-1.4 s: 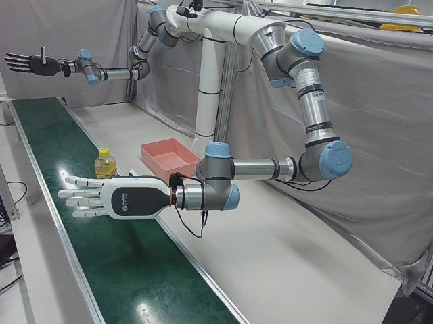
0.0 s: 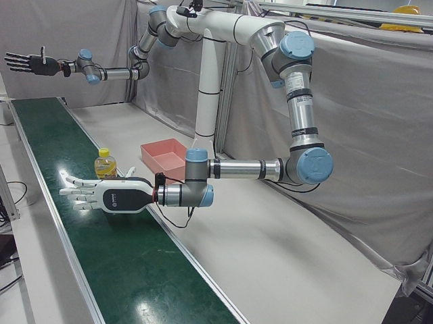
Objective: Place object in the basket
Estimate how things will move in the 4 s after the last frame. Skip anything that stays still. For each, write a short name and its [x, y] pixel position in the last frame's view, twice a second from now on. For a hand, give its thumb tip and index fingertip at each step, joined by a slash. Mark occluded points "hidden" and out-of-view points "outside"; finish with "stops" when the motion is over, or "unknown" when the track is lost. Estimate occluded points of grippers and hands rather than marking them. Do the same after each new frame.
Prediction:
yellow-capped drink bottle: [108, 180] [109, 176] [110, 171] [118, 154] [133, 133] [150, 134] [162, 142] [166, 148] [166, 147]
right robot hand: [133, 168]/[66, 178] [127, 162]/[76, 169] [121, 156]/[86, 160] [125, 140]/[101, 143] [140, 122]/[120, 124] [155, 124]/[139, 126] [167, 132]/[150, 135] [173, 138]/[150, 142] [173, 138]/[148, 141]

